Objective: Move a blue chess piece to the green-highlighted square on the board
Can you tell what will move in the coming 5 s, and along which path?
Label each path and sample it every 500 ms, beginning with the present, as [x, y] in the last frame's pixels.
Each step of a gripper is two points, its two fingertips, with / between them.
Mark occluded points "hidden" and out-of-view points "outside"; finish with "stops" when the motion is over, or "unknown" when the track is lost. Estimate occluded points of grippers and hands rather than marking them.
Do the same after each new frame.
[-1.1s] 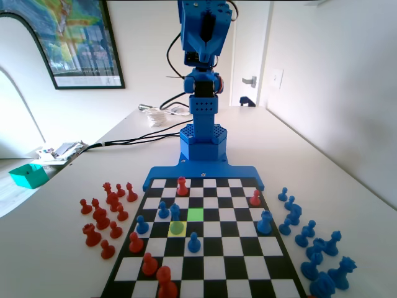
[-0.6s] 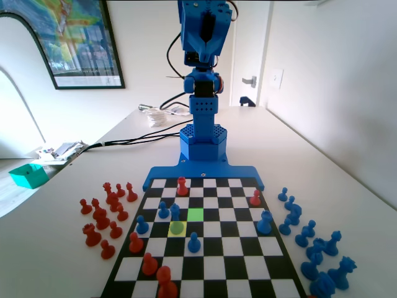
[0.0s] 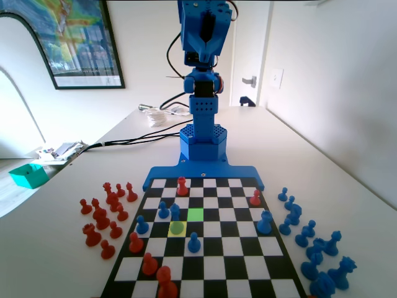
gripper: [211, 79]/[211, 79] [207, 67]/[207, 67] [189, 113]/[189, 113] [176, 177]/[168, 177] [177, 206]/[164, 206] [179, 213]/[165, 214] [178, 224]/[162, 225] [177, 235]/[162, 236] [180, 232]/[171, 233] [183, 231]/[176, 231] [182, 231]/[178, 232]

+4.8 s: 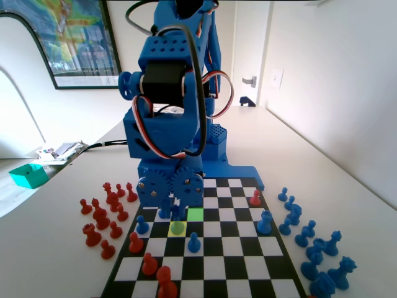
tall blue chess piece: [177, 220] [177, 214] [192, 204] [197, 206] stops
gripper: [183, 231]/[177, 232] [183, 226]/[179, 227] [199, 213]/[195, 213] [204, 214]/[200, 215] [204, 214]/[185, 217] [203, 183]/[189, 185] [208, 94]/[205, 94] [212, 86]/[212, 86] [211, 89]/[211, 89] [211, 78]/[209, 78] [210, 78]/[207, 78]

